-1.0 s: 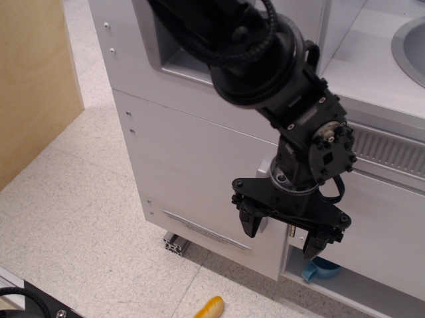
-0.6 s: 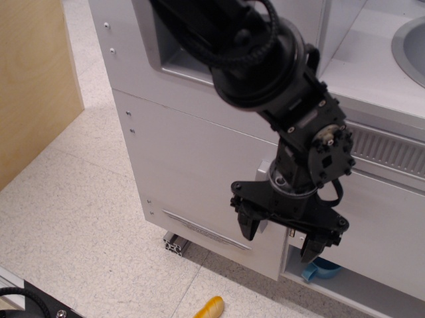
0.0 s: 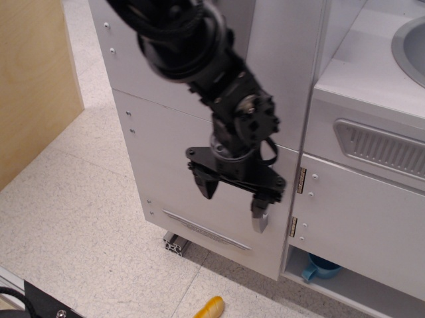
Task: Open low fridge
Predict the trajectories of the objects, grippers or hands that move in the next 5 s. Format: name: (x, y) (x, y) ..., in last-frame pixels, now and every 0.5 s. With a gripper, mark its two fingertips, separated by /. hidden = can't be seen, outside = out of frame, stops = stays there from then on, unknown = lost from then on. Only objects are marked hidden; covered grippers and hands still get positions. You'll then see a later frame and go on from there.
white fridge door with handle: (208, 184) (208, 184) (208, 184) (206, 186) (195, 197) (194, 198) (194, 198) (185, 204) (177, 211) (149, 224) (122, 232)
black robot gripper: (209, 199)/(256, 217) (215, 202)/(258, 220) (247, 203)/(282, 217) (243, 208)/(258, 214) (212, 231)/(228, 238) (206, 199)/(239, 215) (254, 172)/(301, 193) (235, 187)/(282, 208) (216, 202)/(262, 224) (163, 199)/(207, 217) (133, 196)/(175, 213)

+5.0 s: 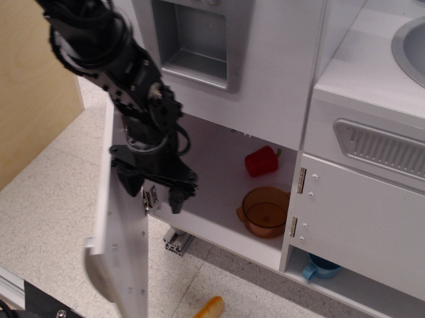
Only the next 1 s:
white fridge door with handle: (122, 232) (91, 227) (75, 215)
black robot gripper: (133, 196)/(175, 213) (111, 177)/(150, 192) (87, 156)/(122, 169)

